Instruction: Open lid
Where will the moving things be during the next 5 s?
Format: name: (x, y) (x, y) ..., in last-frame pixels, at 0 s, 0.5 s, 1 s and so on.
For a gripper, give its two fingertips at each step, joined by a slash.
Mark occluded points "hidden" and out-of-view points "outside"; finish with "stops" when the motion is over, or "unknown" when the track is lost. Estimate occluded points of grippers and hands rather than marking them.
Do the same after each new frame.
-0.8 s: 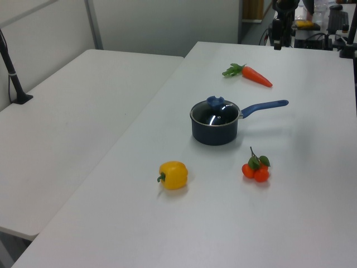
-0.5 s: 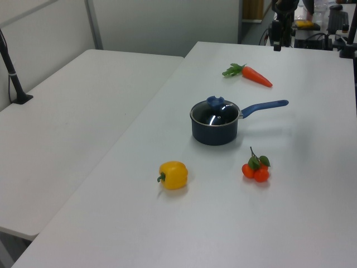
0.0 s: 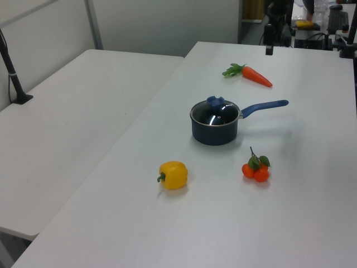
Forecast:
glass lid with blue knob: (215, 112) (215, 112) (215, 112) (215, 112) (215, 112) (215, 112) (215, 112) (214, 109) (224, 94) (249, 75) (255, 87)
gripper: (277, 42)/(269, 55) (254, 57)/(247, 69) (232, 75)/(225, 86) (223, 88)/(218, 100) (220, 92)/(214, 103) (219, 96)/(215, 107) (218, 100)/(214, 108) (216, 97)/(213, 105) (226, 78)/(222, 84) (252, 60)/(246, 66) (259, 78)/(254, 83)

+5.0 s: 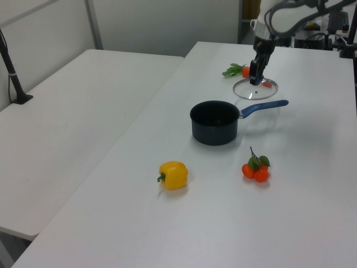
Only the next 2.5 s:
glass lid with blue knob: (255, 88) (251, 100) stops
gripper: (259, 79)/(253, 84) (255, 91)/(249, 97) (256, 90)/(249, 97) (255, 80)/(247, 89) (257, 50)/(249, 61) (275, 40)/(268, 53)

